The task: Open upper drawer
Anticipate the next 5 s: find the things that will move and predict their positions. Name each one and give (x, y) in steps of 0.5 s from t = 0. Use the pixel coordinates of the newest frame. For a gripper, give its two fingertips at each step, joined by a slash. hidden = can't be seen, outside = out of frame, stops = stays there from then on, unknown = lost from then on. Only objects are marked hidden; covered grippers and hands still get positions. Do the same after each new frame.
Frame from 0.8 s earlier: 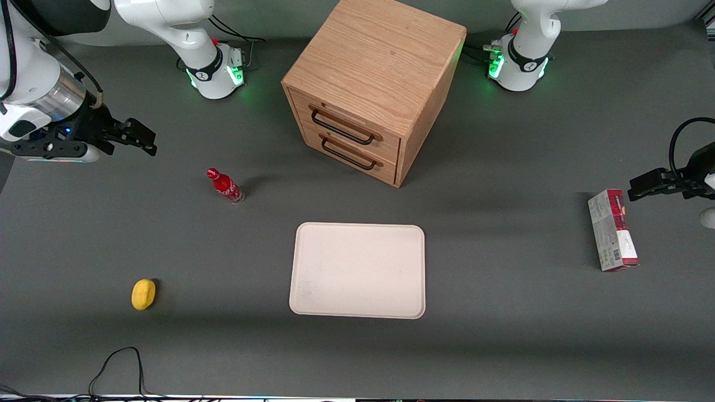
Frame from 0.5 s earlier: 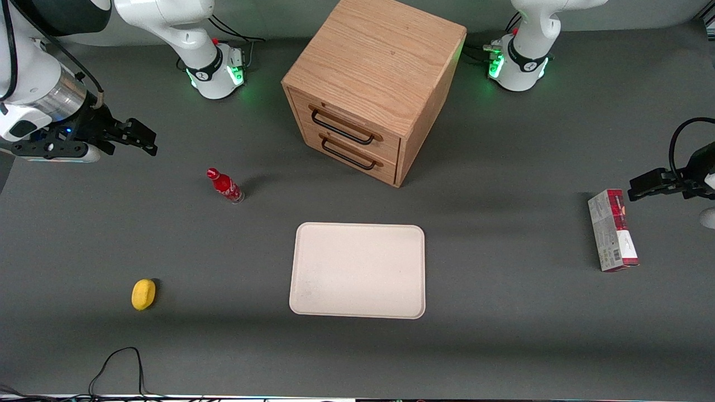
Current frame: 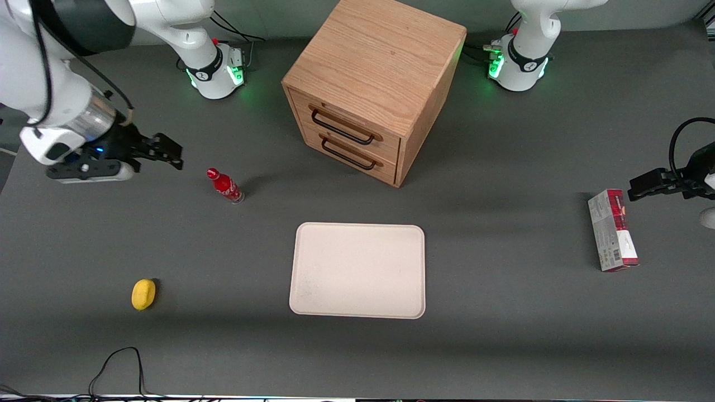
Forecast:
upper wooden drawer with black handle: (368, 83) (368, 83) (368, 83) (368, 83) (368, 83) (360, 96) (342, 129) (320, 165) stops
gripper: (141, 169)/(180, 166) (238, 171)/(276, 154) (308, 146)/(335, 117) (323, 150)/(342, 119) (325, 159)/(342, 130) (325, 166)/(342, 137) (289, 210)/(310, 181) (247, 255)/(272, 227) (246, 257)/(274, 229) (177, 248)/(215, 226) (106, 183)/(146, 178)

